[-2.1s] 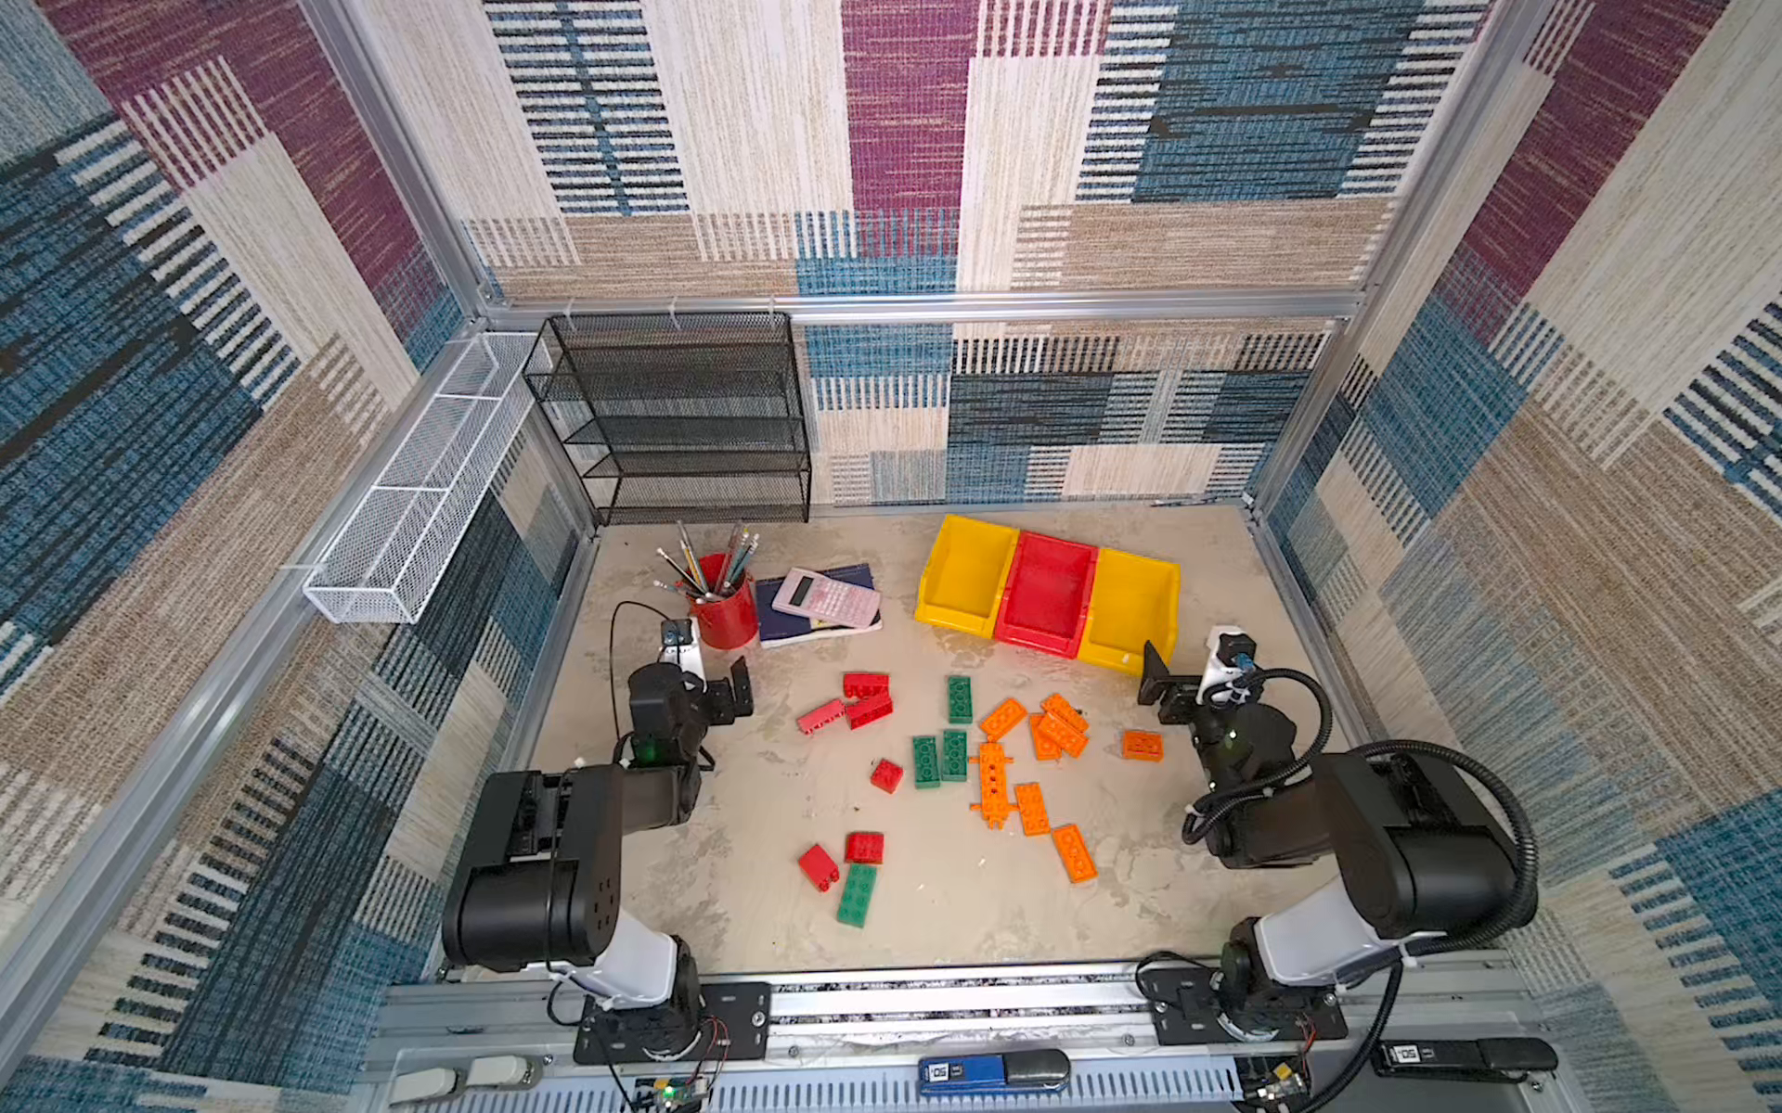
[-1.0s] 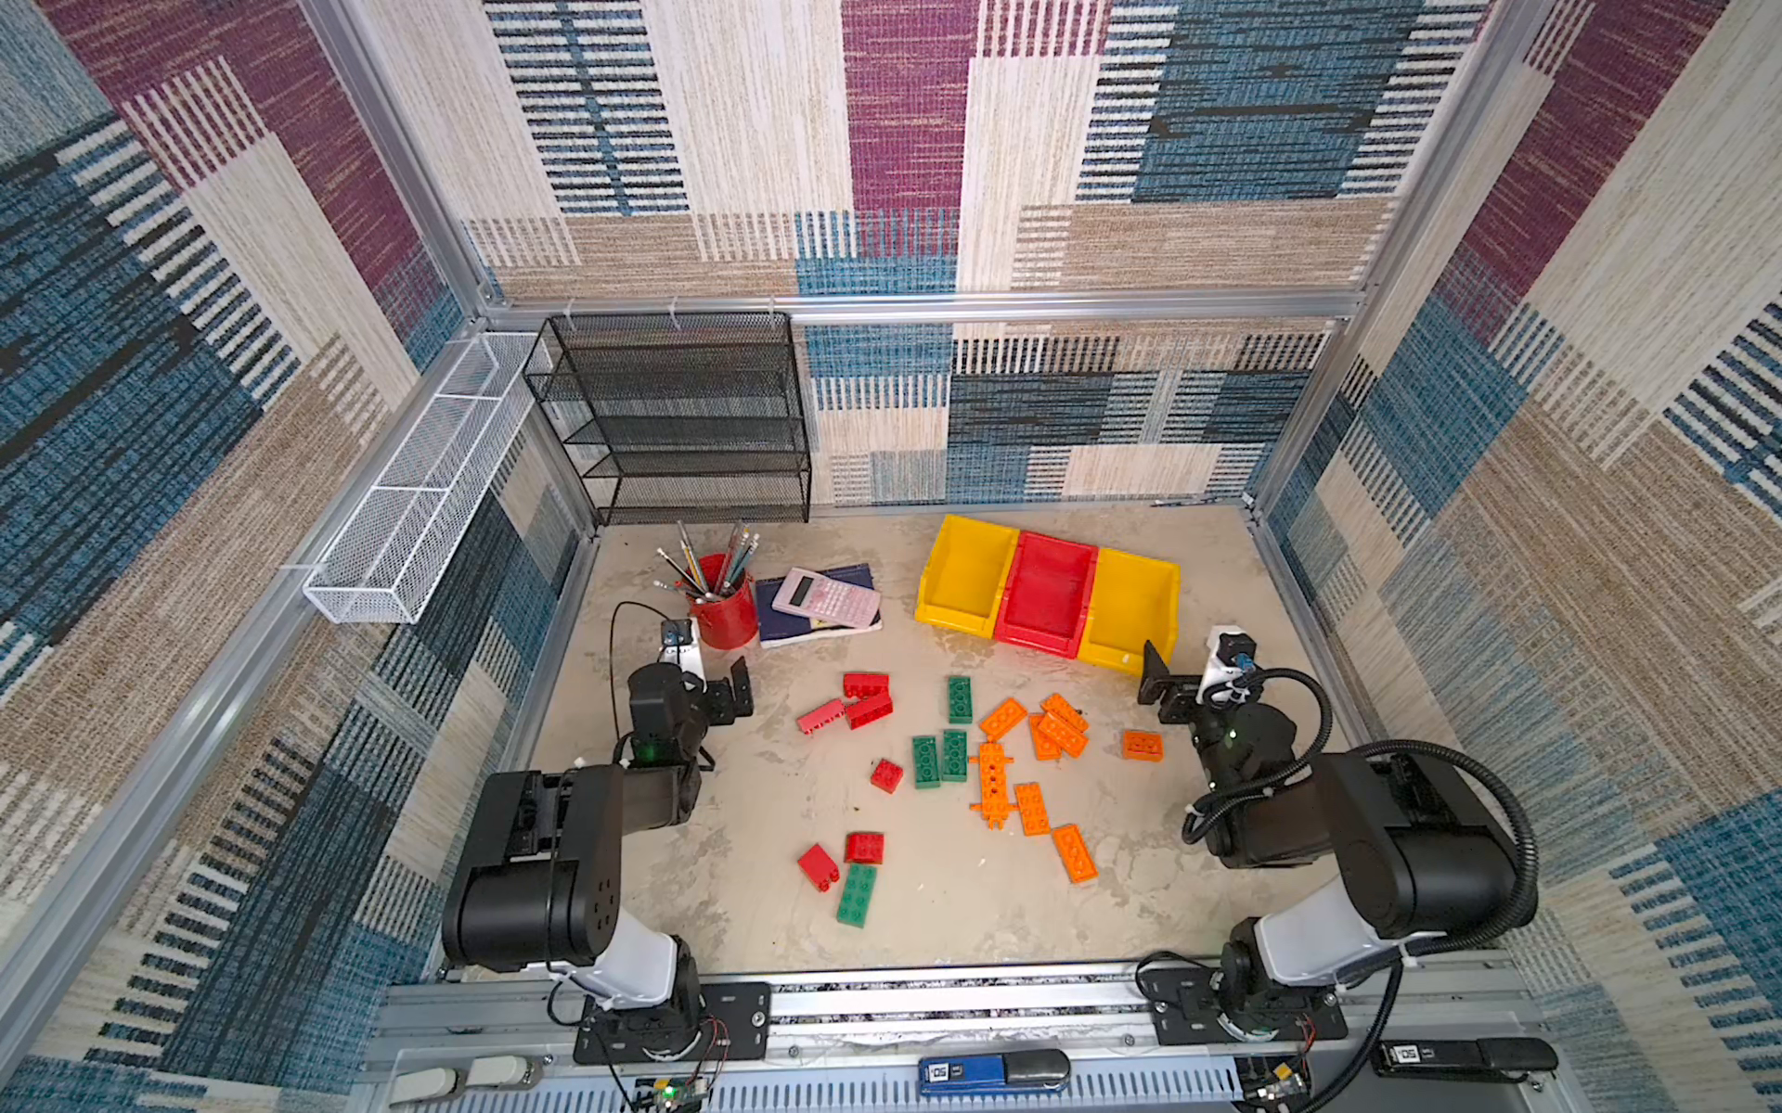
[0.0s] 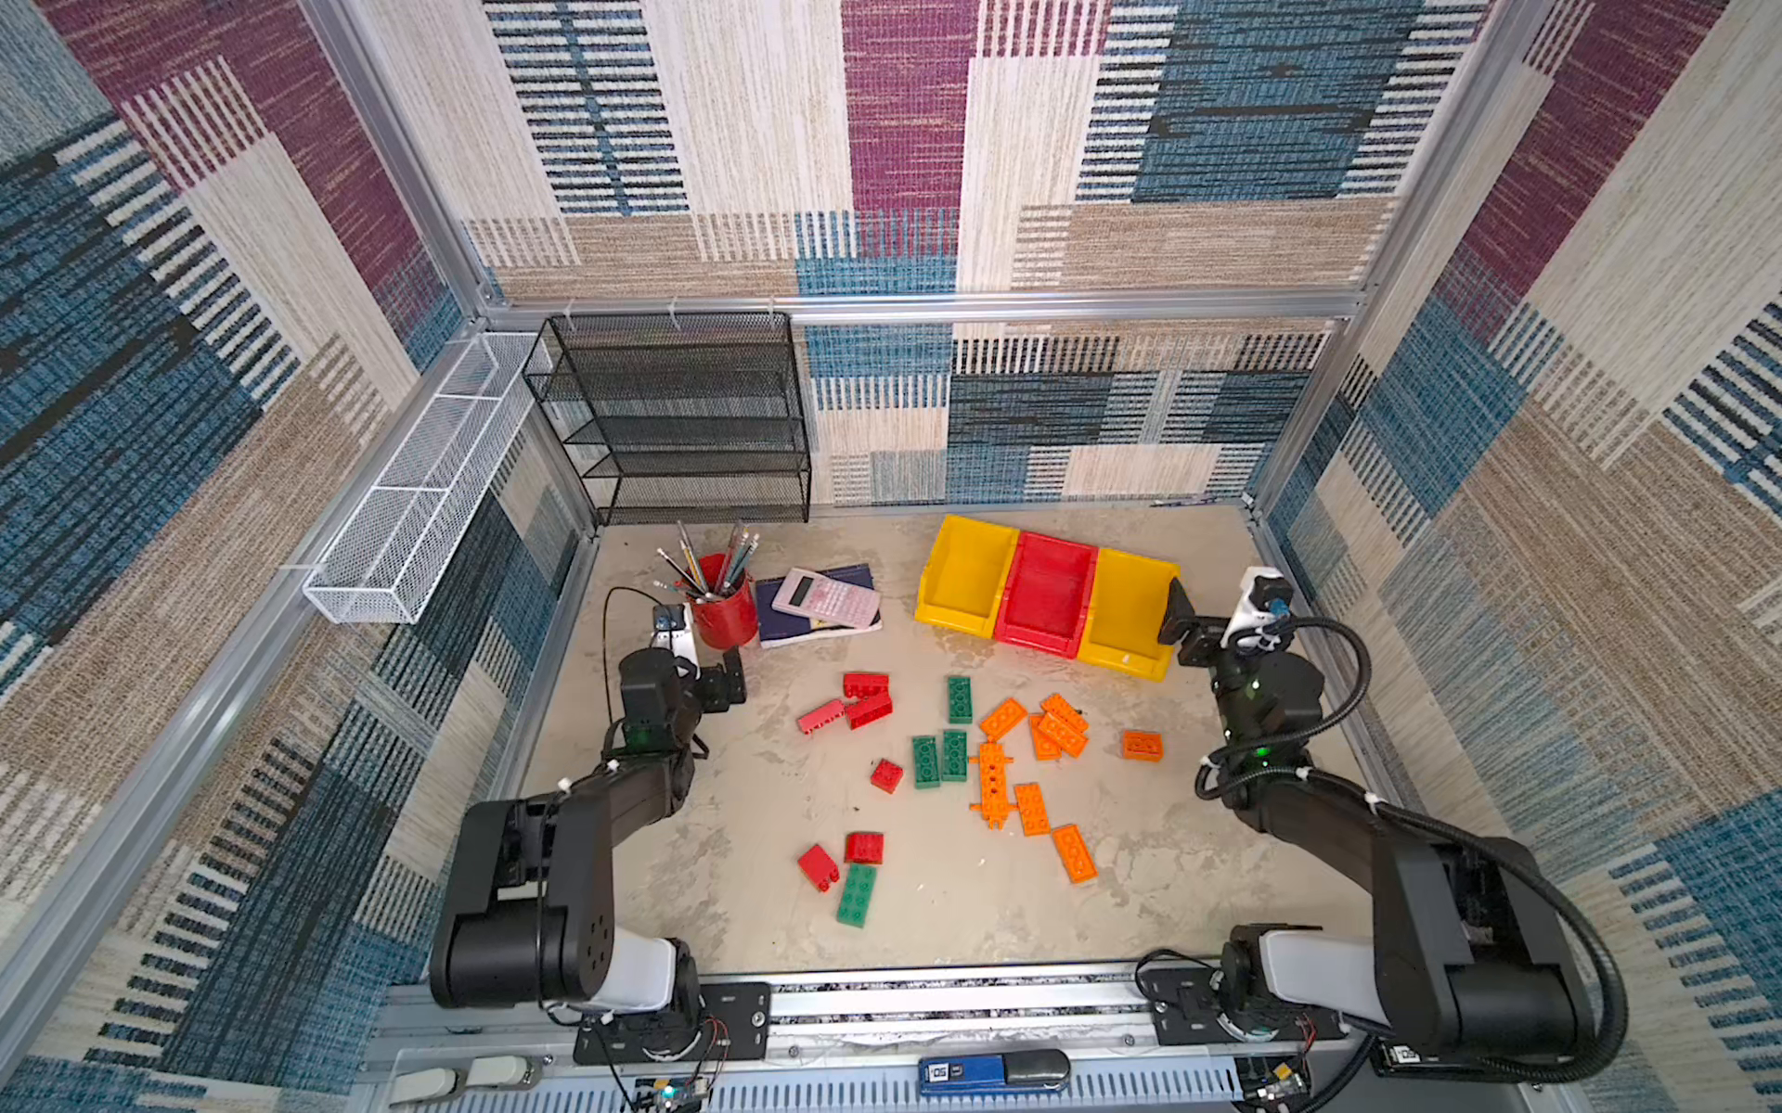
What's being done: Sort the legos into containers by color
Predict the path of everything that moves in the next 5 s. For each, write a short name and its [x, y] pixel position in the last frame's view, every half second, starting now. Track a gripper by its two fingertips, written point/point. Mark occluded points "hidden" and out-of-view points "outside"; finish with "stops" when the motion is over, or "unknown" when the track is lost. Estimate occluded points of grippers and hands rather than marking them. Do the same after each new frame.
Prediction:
yellow bin: [966, 576] [966, 576] [966, 576] [941, 576] [925, 578] stops
red bin: [1047, 593] [1047, 593] [1047, 593] [1022, 587] [1006, 587] stops
yellow bin: [1131, 612] [1131, 612] [1131, 612] [1105, 601] [1089, 599] stops
left gripper: [677, 646]/[738, 646] [757, 637]/[819, 643] [810, 671]/[869, 687] [810, 671]/[869, 687] [824, 678]/[883, 694] [876, 715]/[930, 740] [888, 735]/[944, 762] stops
right gripper: [1175, 579]/[1236, 582] [1103, 531]/[1142, 523] [1066, 576]/[1083, 559] [1028, 559]/[1044, 545] [1028, 573]/[1049, 557] [1039, 687]/[1068, 668] [1036, 735]/[1069, 715] [1041, 740]/[1069, 721] [1044, 732]/[1069, 715] stops

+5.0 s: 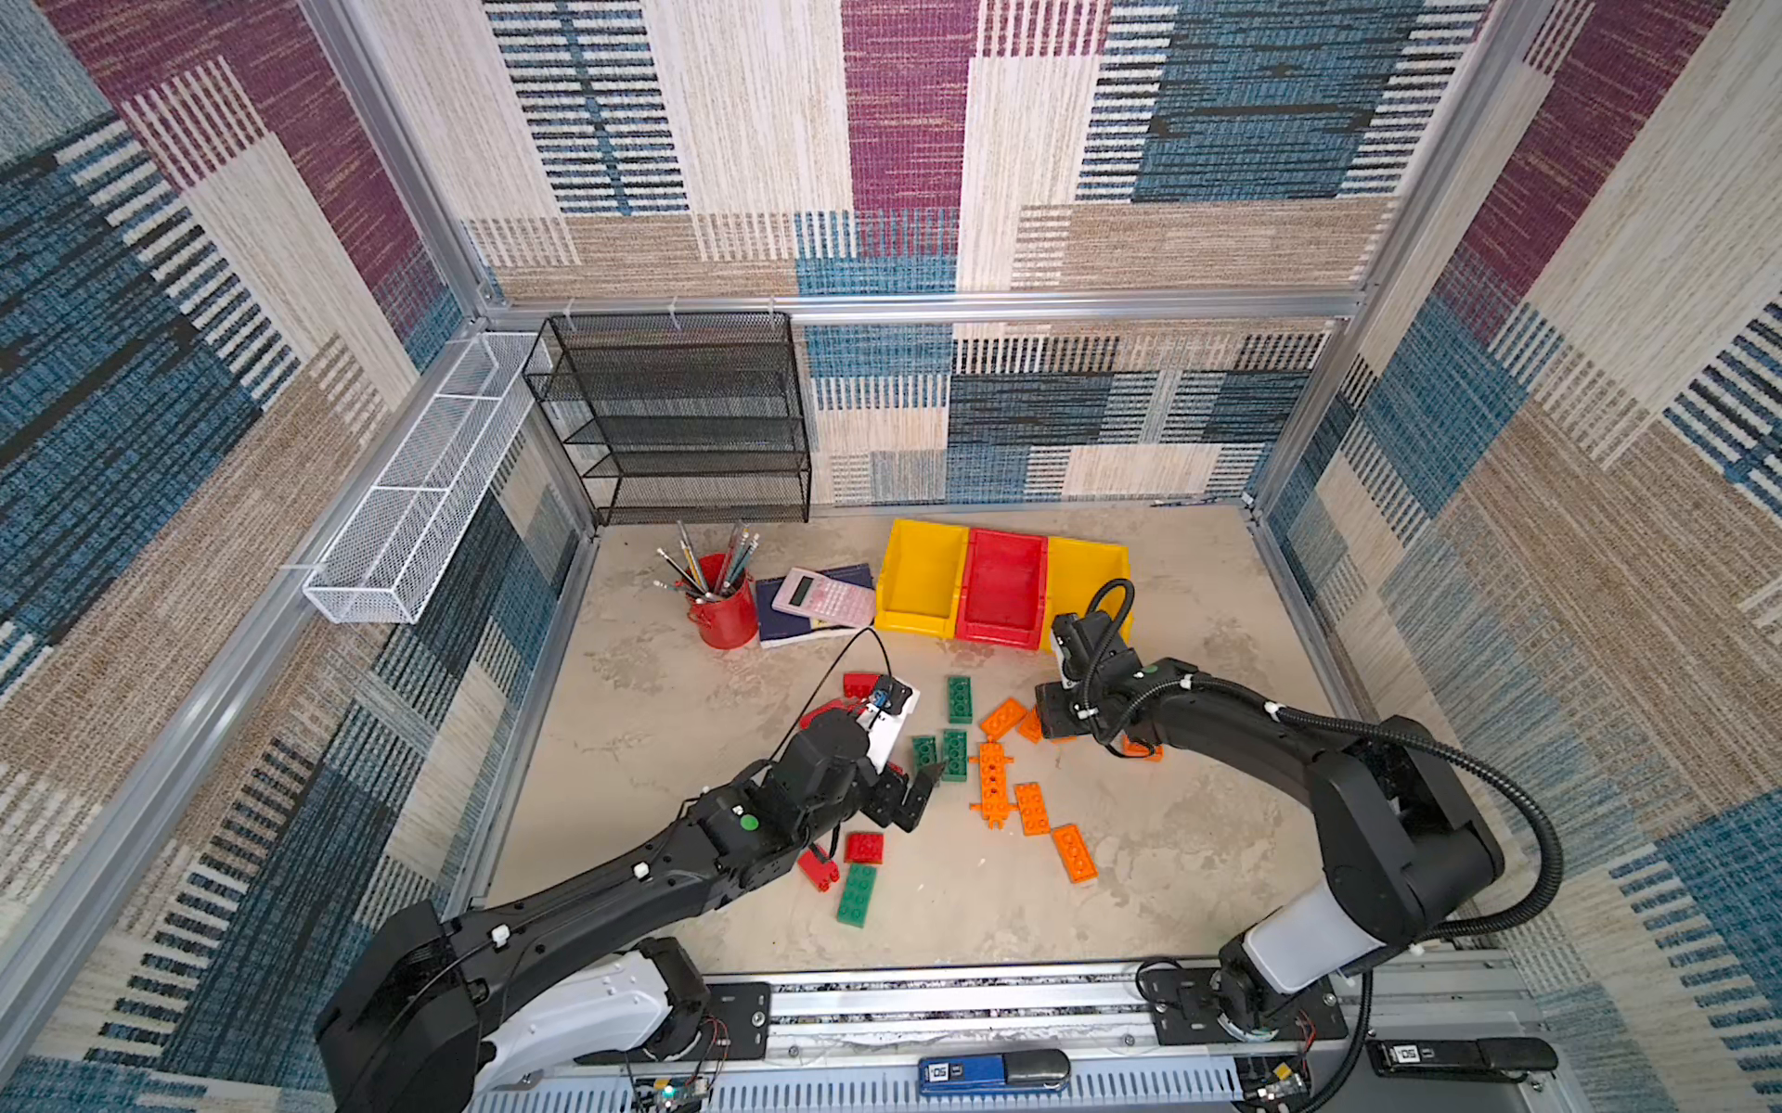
right gripper: [1041, 723]/[1069, 707] [1042, 725]/[1069, 710] [1055, 685]/[1077, 675] [1072, 626]/[1095, 617] [1064, 625]/[1092, 615] [1055, 655]/[1088, 644] [1055, 715]/[1085, 705] [1052, 709]/[1080, 703] [1061, 658]/[1087, 653] [1066, 602]/[1095, 595] [1053, 624]/[1086, 614]

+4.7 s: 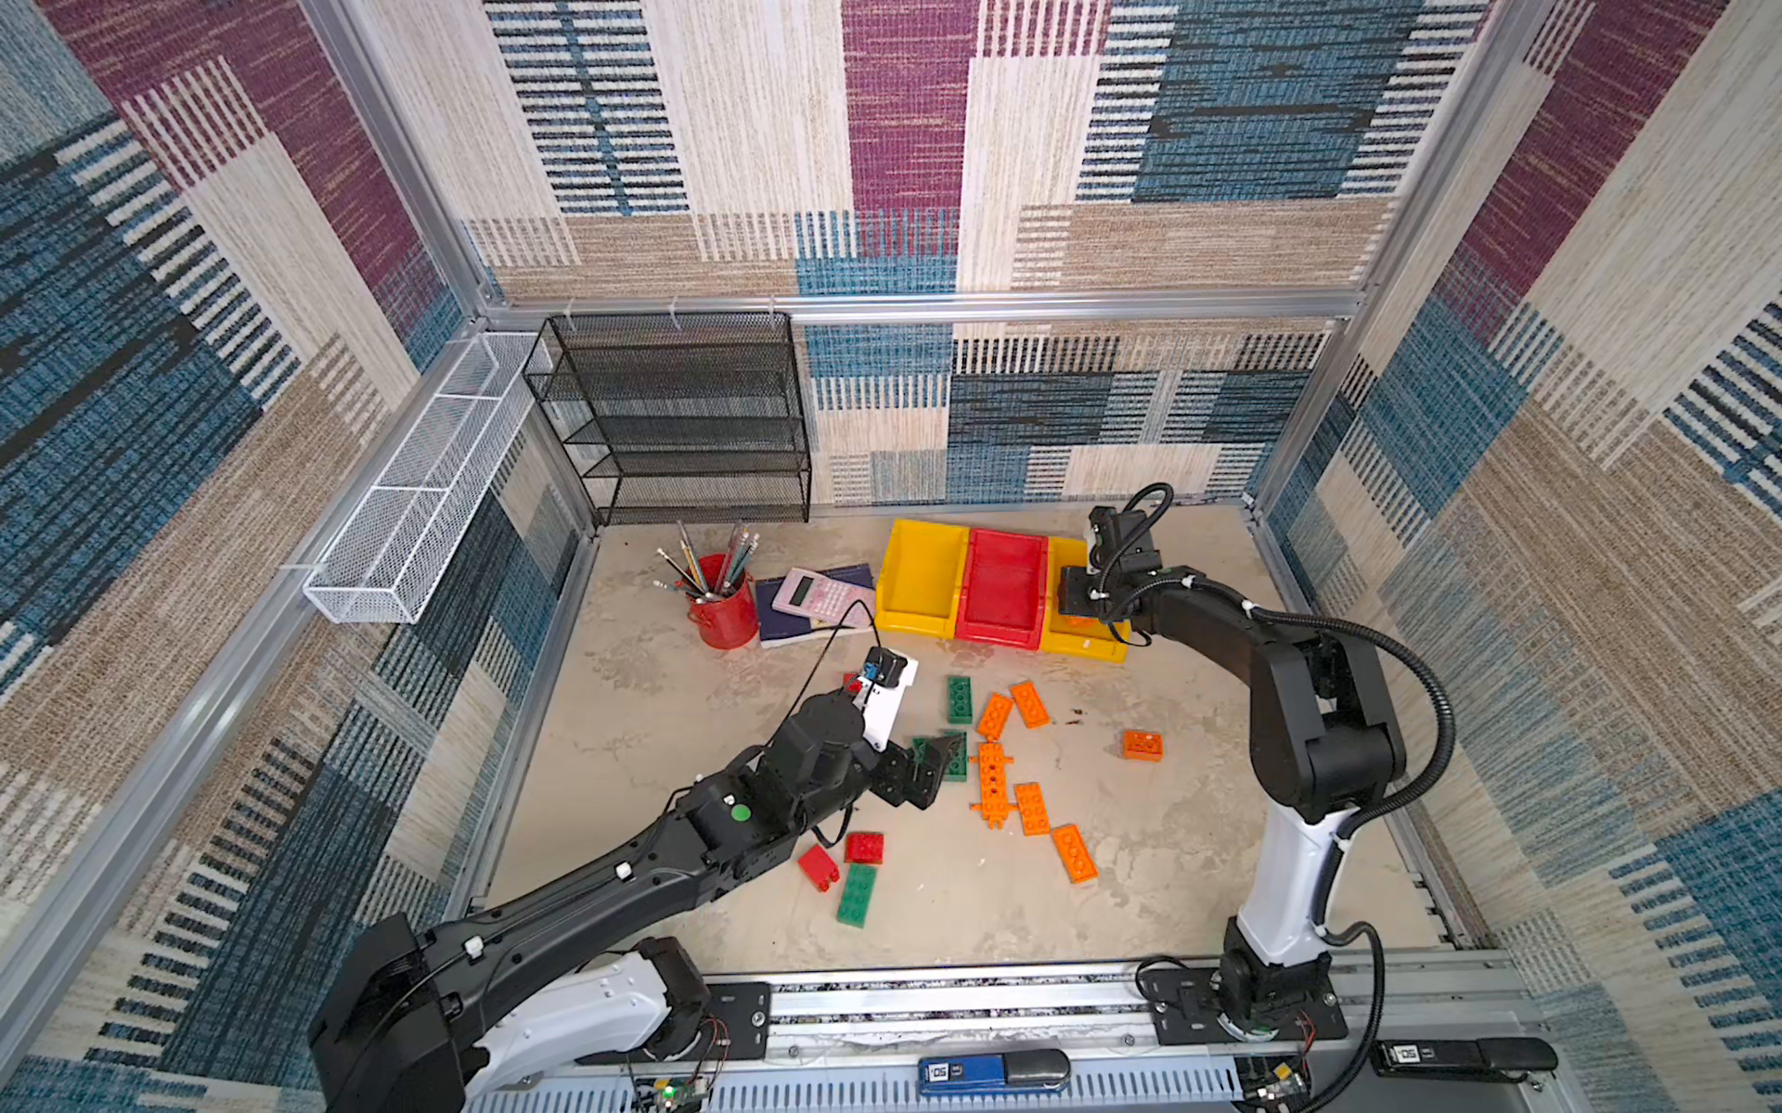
orange lego brick: [1030, 704] [1030, 704] hidden hidden hidden hidden [1078, 609] hidden hidden hidden [1078, 609]
left gripper: [899, 704]/[958, 737] [880, 729]/[941, 762] [883, 740]/[944, 776] [884, 743]/[944, 779] [886, 743]/[945, 779] [908, 719]/[967, 755] [920, 707]/[978, 743] [897, 727]/[957, 763] [873, 748]/[935, 785] [857, 761]/[920, 799] [845, 771]/[909, 810]
right gripper: [1058, 598]/[1091, 590] [1050, 637]/[1083, 626] [1019, 707]/[1052, 696] [1024, 710]/[1052, 700] [1029, 700]/[1054, 692] [1055, 636]/[1080, 629] [1061, 601]/[1091, 594] [1045, 634]/[1079, 626] [1023, 673]/[1056, 669] [998, 697]/[1029, 697] [978, 714]/[1008, 720]

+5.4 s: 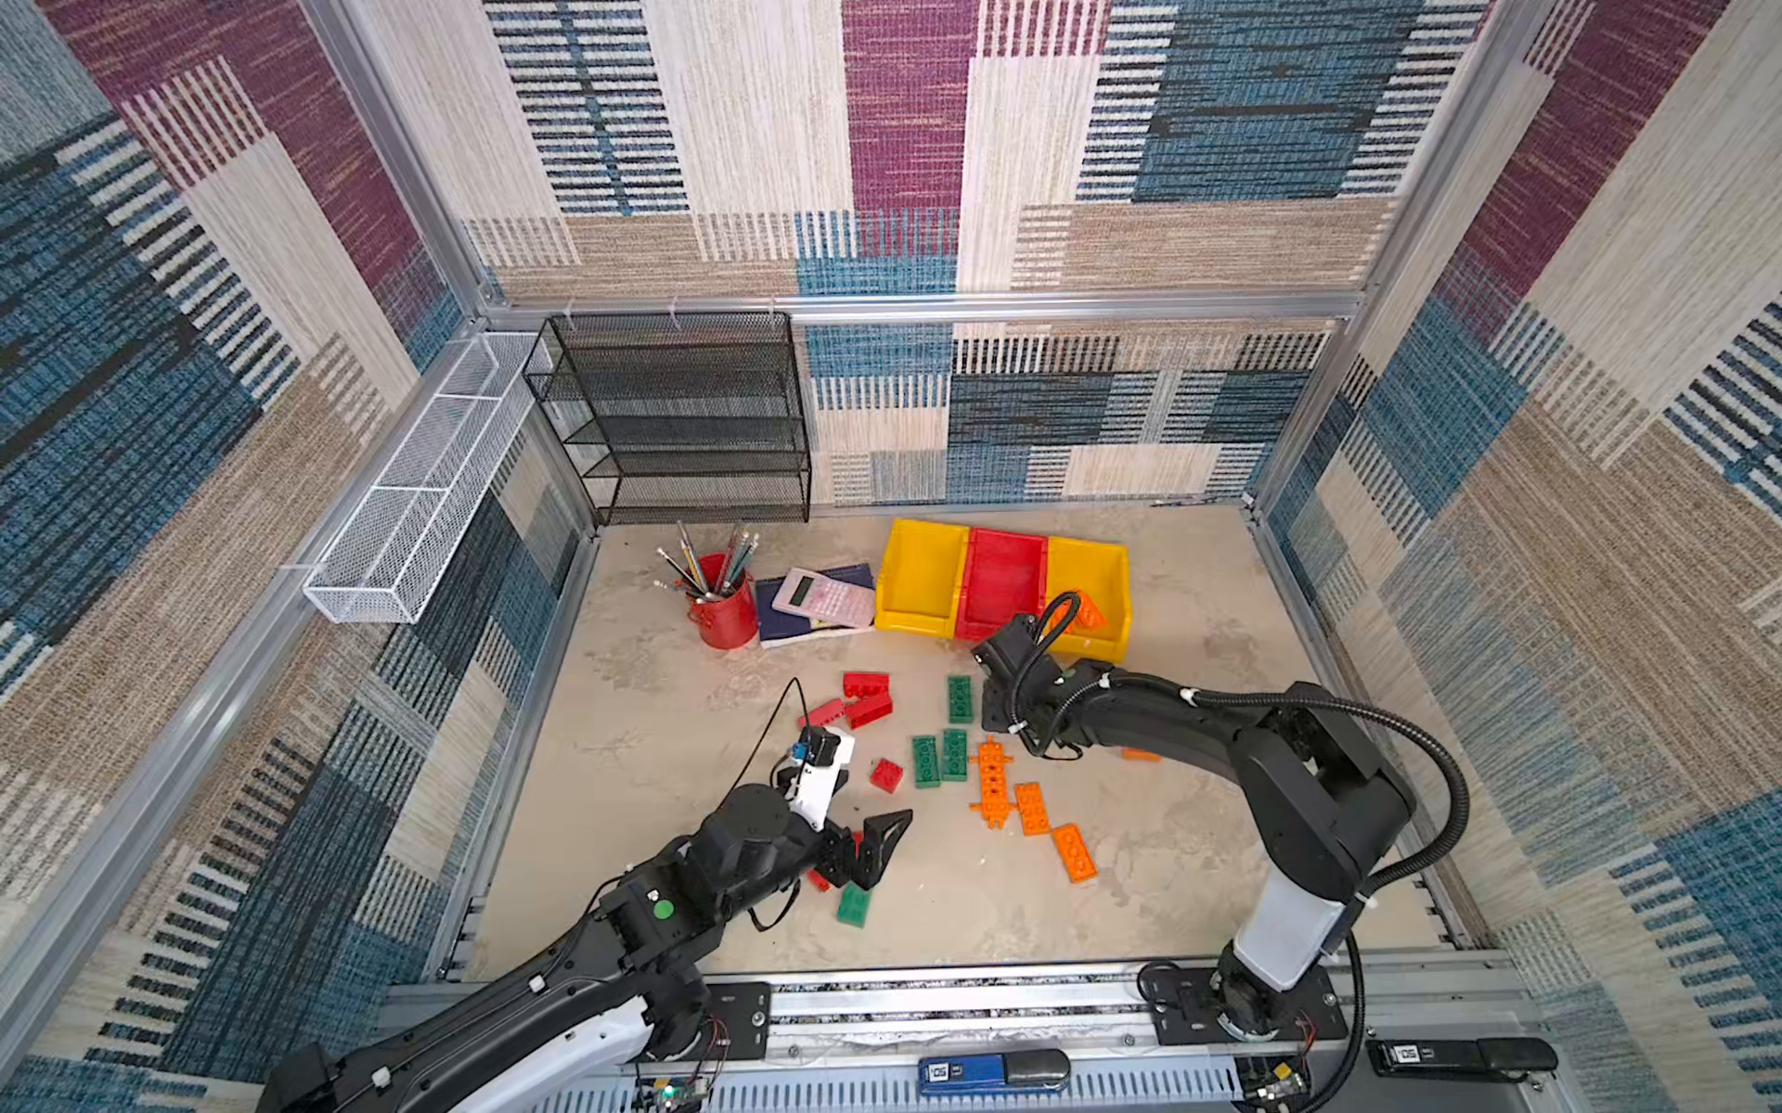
long orange lego piece: [991, 782] [991, 782] [991, 782] [991, 782] [991, 782] [993, 780] [996, 777] [1018, 721] [1053, 637] [1073, 595] [1075, 598]
left gripper: [849, 771]/[913, 810] [898, 736]/[956, 775] [919, 710]/[977, 747] [885, 736]/[948, 774] [853, 763]/[917, 802] [843, 771]/[907, 810] [841, 771]/[905, 810] [867, 751]/[929, 790] [910, 719]/[970, 758] [928, 699]/[985, 738] [905, 715]/[963, 755]
right gripper: [983, 710]/[1008, 715] [1060, 625]/[1085, 630] [1058, 593]/[1089, 596] [1012, 652]/[1047, 653] [983, 742]/[1020, 740] [977, 778]/[1014, 775] [977, 781]/[1009, 778] [1000, 727]/[1030, 724] [1038, 639]/[1066, 637] [1054, 586]/[1086, 583] [1050, 618]/[1087, 615]

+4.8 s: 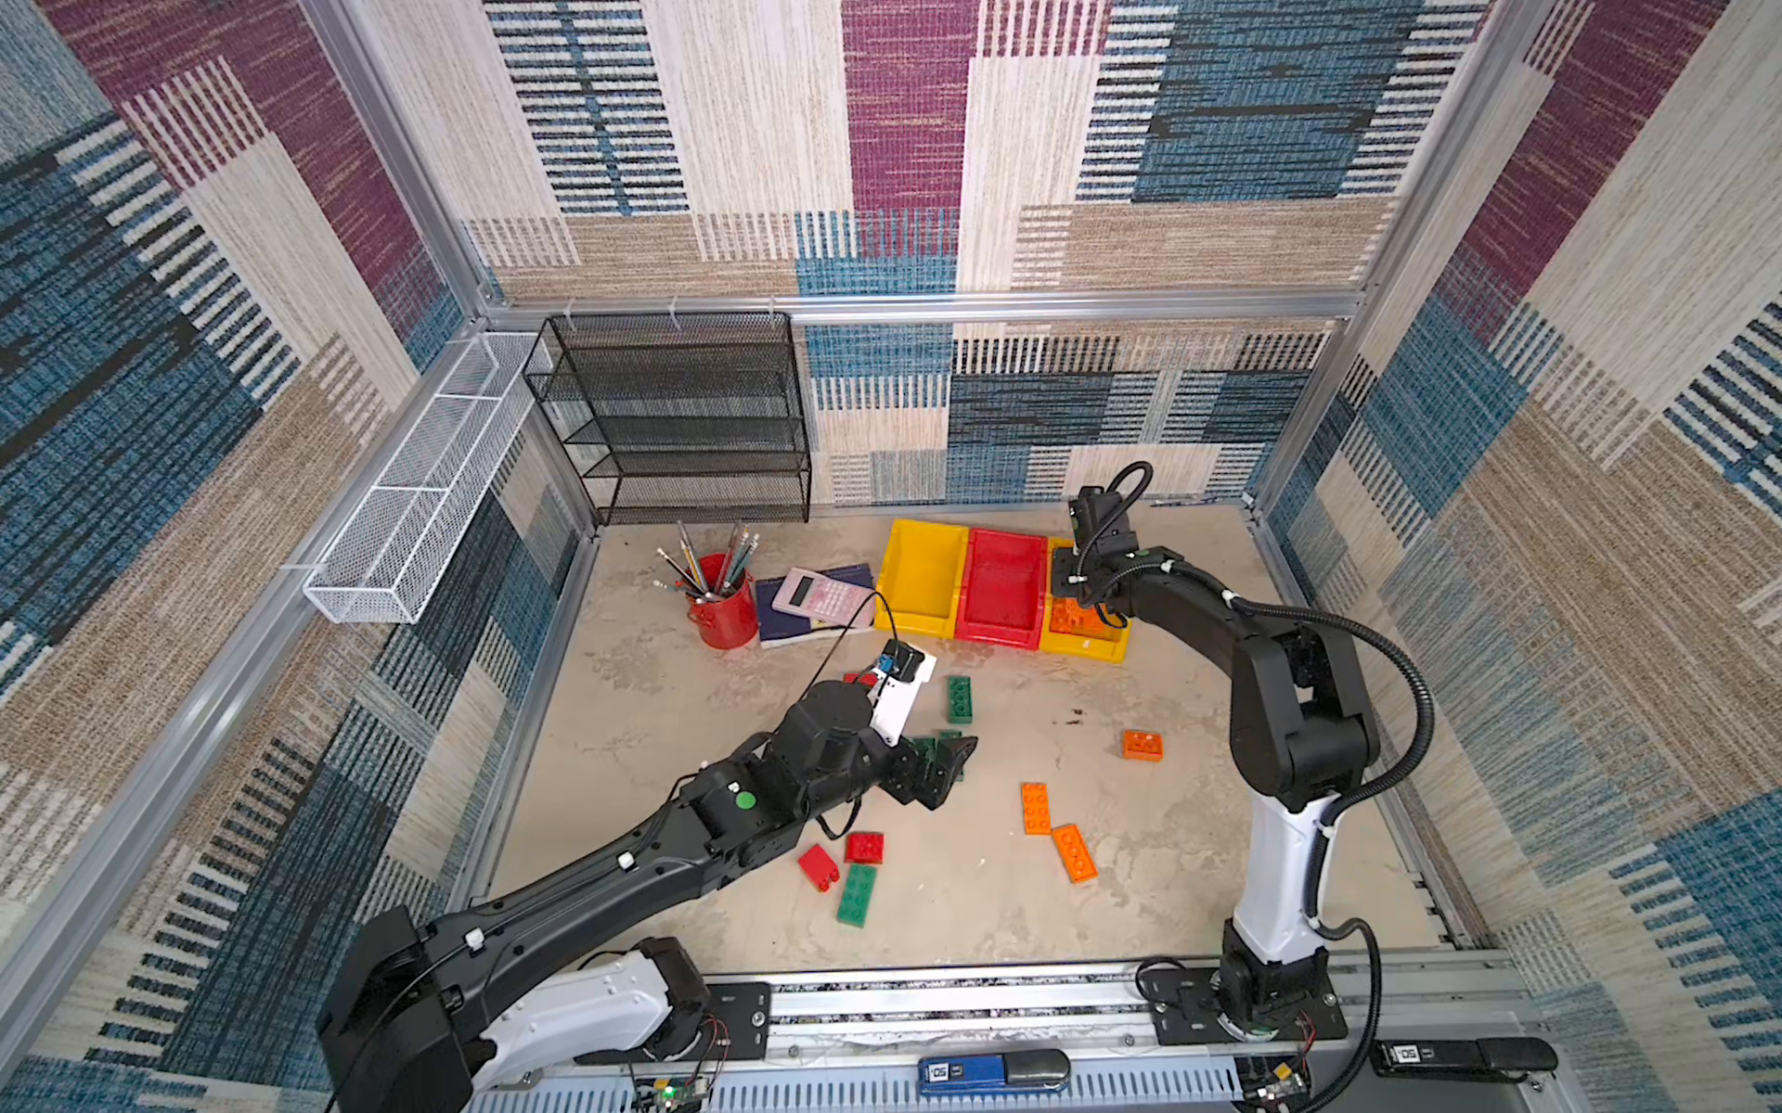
orange lego brick: [1036, 807] [1036, 807] [1036, 807] [1036, 807] hidden hidden hidden hidden hidden hidden [1103, 593]
left gripper: [922, 696]/[977, 735] [885, 737]/[947, 779] [867, 761]/[928, 805] [869, 769]/[930, 811] [869, 773]/[930, 817] [869, 774]/[930, 817] [873, 769]/[934, 811] [893, 747]/[954, 792] [899, 735]/[960, 777] [895, 743]/[954, 785] [887, 766]/[948, 810]
right gripper: [1050, 579]/[1086, 576] [1050, 662]/[1089, 659] [1037, 764]/[1076, 761] [1026, 793]/[1065, 790] [1021, 808]/[1057, 806] [1017, 799]/[1045, 796] [1021, 743]/[1048, 741] [1071, 620]/[1097, 617] [1060, 596]/[1093, 593] [1064, 649]/[1098, 646] [1053, 785]/[1092, 779]

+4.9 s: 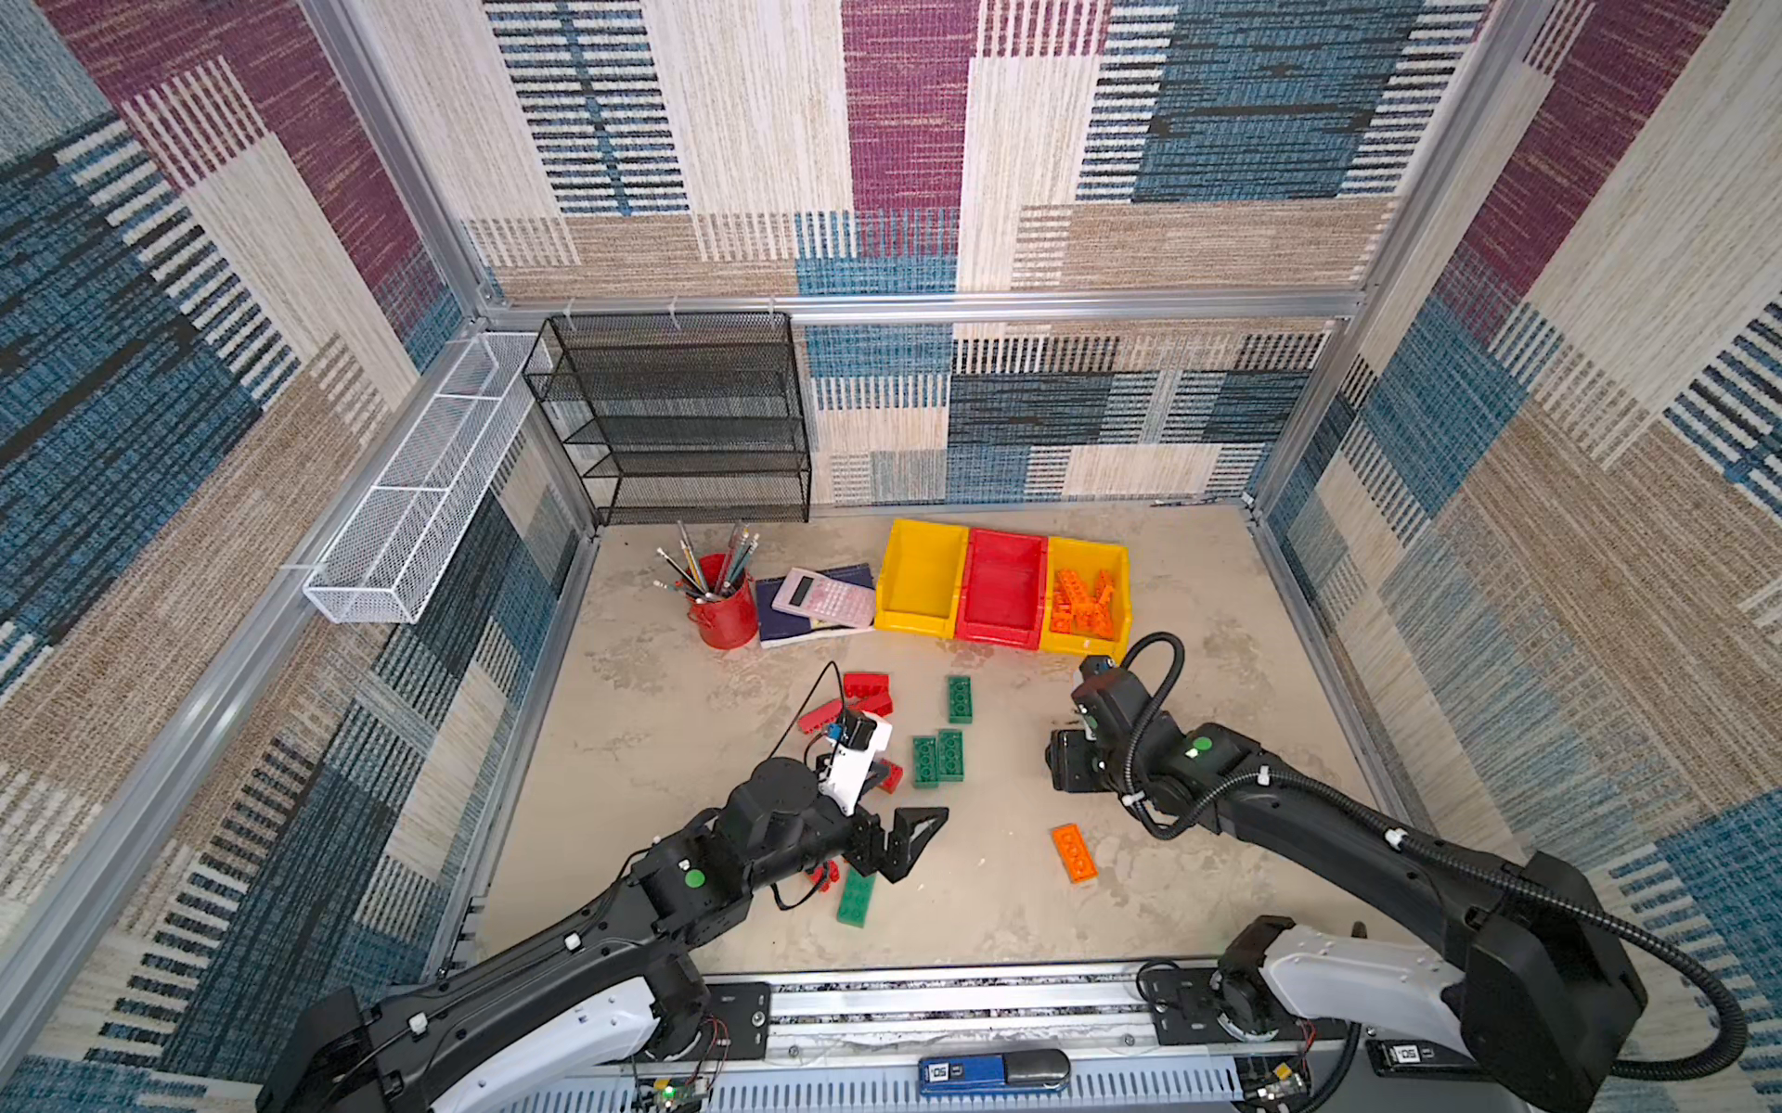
orange lego brick: [1075, 851] hidden hidden hidden hidden [1080, 593] stops
left gripper: [888, 765]/[949, 810] [881, 767]/[944, 810] [877, 768]/[941, 810] [889, 758]/[951, 802] [913, 737]/[972, 779] [922, 715]/[977, 757] [906, 733]/[963, 775] [894, 754]/[955, 797] stops
right gripper: [1052, 774]/[1091, 768] [1056, 831]/[1093, 822] [1056, 862]/[1088, 853] [1061, 752]/[1089, 743] [1078, 620]/[1103, 612] [1064, 576]/[1094, 568] [1086, 612]/[1114, 599] [1106, 684]/[1134, 666] [1118, 746]/[1142, 722] stops

